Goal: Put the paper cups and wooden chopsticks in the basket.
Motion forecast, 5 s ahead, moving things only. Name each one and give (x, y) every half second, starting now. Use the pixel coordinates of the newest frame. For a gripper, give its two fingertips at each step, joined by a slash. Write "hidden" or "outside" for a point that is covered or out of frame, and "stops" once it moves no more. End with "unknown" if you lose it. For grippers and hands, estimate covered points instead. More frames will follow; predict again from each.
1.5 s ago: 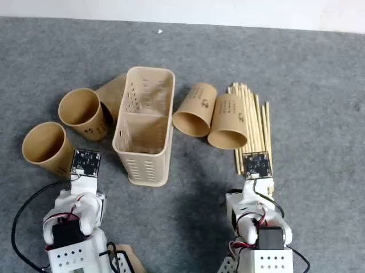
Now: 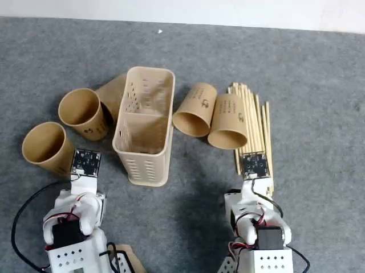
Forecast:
brown paper cup: (52, 149) (52, 149) (52, 149) (52, 149) (52, 149) (52, 149) (48, 142) (10, 88) (100, 41) (156, 90) (150, 95)
left gripper: (87, 200)/(83, 200) (83, 195)/(79, 195) (79, 191)/(75, 190) (57, 174)/(43, 173) (31, 156)/(8, 153) (35, 148)/(13, 150) (35, 138)/(31, 139) (0, 94)/(0, 94) (83, 49)/(78, 49) (143, 93)/(137, 92) (117, 83)/(99, 82)

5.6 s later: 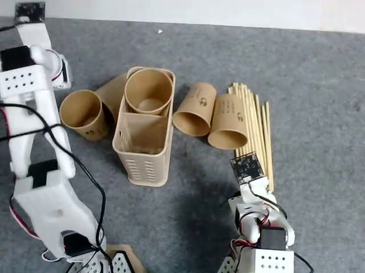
brown paper cup: (84, 115) (92, 118) (87, 117) (85, 117) (76, 102) (93, 90) (130, 88) (152, 87) (149, 93) stops
left gripper: (72, 93)/(56, 97) (78, 105)/(62, 108) (67, 105)/(51, 108) (72, 111)/(57, 113) (67, 102)/(58, 104) (83, 92)/(76, 92) (123, 89)/(111, 87) (138, 84)/(112, 81) (83, 98)/(53, 96) (53, 127)/(25, 124) (46, 130)/(19, 126)
right gripper: (234, 196)/(238, 193) (234, 196)/(238, 193) (234, 196)/(238, 193) (234, 196)/(238, 193) (234, 196)/(238, 193) (234, 196)/(238, 193) (234, 196)/(238, 193) (235, 194)/(240, 191) (241, 185)/(253, 168) (238, 171)/(257, 139) (231, 152)/(247, 126)

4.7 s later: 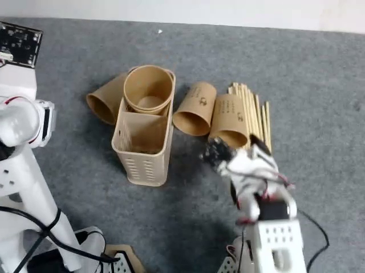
brown paper cup: (149, 93) (148, 93) (148, 93) (148, 93) (148, 93) (148, 93) (148, 93) (148, 93) (141, 92) (148, 93) (148, 93)
brown paper cup: (229, 122) (229, 122) (230, 126) (193, 112) (162, 101) (158, 100) (157, 88) (150, 85) (140, 88) (147, 89) (147, 89)
left gripper: (50, 129)/(23, 126) (43, 130)/(16, 127) (43, 130)/(16, 127) (48, 131)/(21, 128) (52, 131)/(25, 129) (52, 131)/(25, 129) (55, 131)/(28, 129) (49, 126)/(23, 124) (52, 127)/(31, 122) (98, 111)/(80, 101) (104, 102)/(98, 97)
right gripper: (234, 164)/(252, 135) (229, 143)/(243, 121) (237, 130)/(241, 126) (202, 110)/(207, 105) (173, 94)/(178, 88) (166, 93)/(171, 87) (160, 75)/(165, 67) (152, 75)/(163, 63) (214, 85)/(217, 68) (224, 121)/(230, 107) (226, 161)/(233, 146)

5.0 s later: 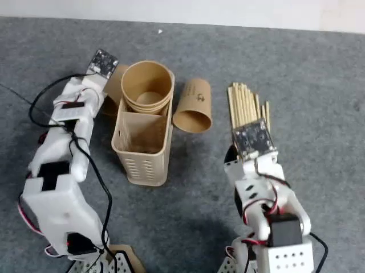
brown paper cup: (114, 91) (116, 86) (118, 81) (127, 80) (137, 82) (142, 82) (148, 85) stops
left gripper: (104, 102)/(98, 97) (102, 102)/(95, 97) (99, 101)/(92, 97) (108, 92)/(101, 84) (125, 76)/(114, 64) (113, 66)/(93, 58) (84, 74)/(59, 69) (67, 126)/(44, 125) (74, 161)/(54, 161) (83, 170)/(65, 169) (83, 171)/(65, 170)
right gripper: (226, 161)/(233, 146) (224, 168)/(231, 156) (222, 174)/(228, 165) (221, 177)/(227, 169) (221, 177)/(227, 169) (219, 176)/(225, 169) (215, 173)/(221, 164) (203, 158)/(210, 148) (199, 153)/(216, 133) (198, 143)/(219, 119) (197, 126)/(214, 106)

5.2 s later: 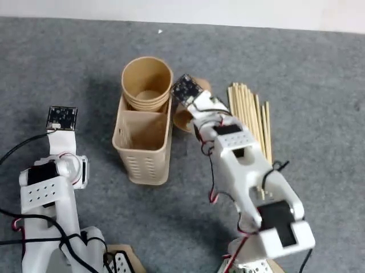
brown paper cup: (147, 95) (152, 96) (155, 95) stops
brown paper cup: (147, 92) (152, 92) (155, 92) stops
brown paper cup: (147, 85) (152, 86) (155, 85) stops
brown paper cup: (192, 105) (200, 109) (206, 100) (184, 70) (162, 90) (158, 85) stops
brown paper cup: (147, 88) (152, 89) (155, 88) stops
beige plastic basket: (144, 125) (161, 125) stops
left gripper: (83, 171)/(65, 170) (84, 172)/(66, 171) (84, 172)/(66, 171) (86, 173)/(68, 171) (88, 173)/(70, 171) (89, 174)/(71, 172) (90, 174)/(72, 172) (90, 174)/(72, 172) (91, 174)/(73, 172) (98, 174)/(80, 171) (104, 175)/(87, 171)
right gripper: (197, 119)/(212, 101) (209, 110)/(214, 106) (217, 100)/(222, 95) (206, 67)/(212, 60) (176, 79)/(182, 73) (166, 67)/(171, 56) (160, 64)/(165, 49) (171, 90)/(179, 76) (214, 91)/(211, 72) (228, 114)/(238, 102) (242, 138)/(264, 131)

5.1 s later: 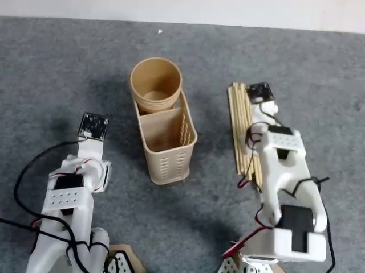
bundle of wooden chopsticks: (250, 134) (249, 133) (248, 133) (246, 131) (244, 130) (242, 130) (244, 130) (246, 131) stops
wooden chopstick: (234, 131) (233, 131) (233, 131) (232, 131) (222, 133) (206, 136) (206, 136) (206, 136) (206, 136) hidden (206, 136)
pair of wooden chopsticks: (254, 136) (253, 136) (251, 135) (249, 131) (248, 126) (248, 122) (249, 115) (263, 59) (216, 38) (181, 65) (180, 94)
right gripper: (245, 142)/(269, 136) (245, 141)/(266, 135) (244, 139)/(263, 134) (243, 136)/(257, 132) (243, 133)/(253, 129) (243, 129)/(250, 126) (247, 121)/(252, 119) (260, 80)/(265, 78) (213, 22)/(224, 20) (174, 64)/(186, 60) (181, 94)/(204, 84)

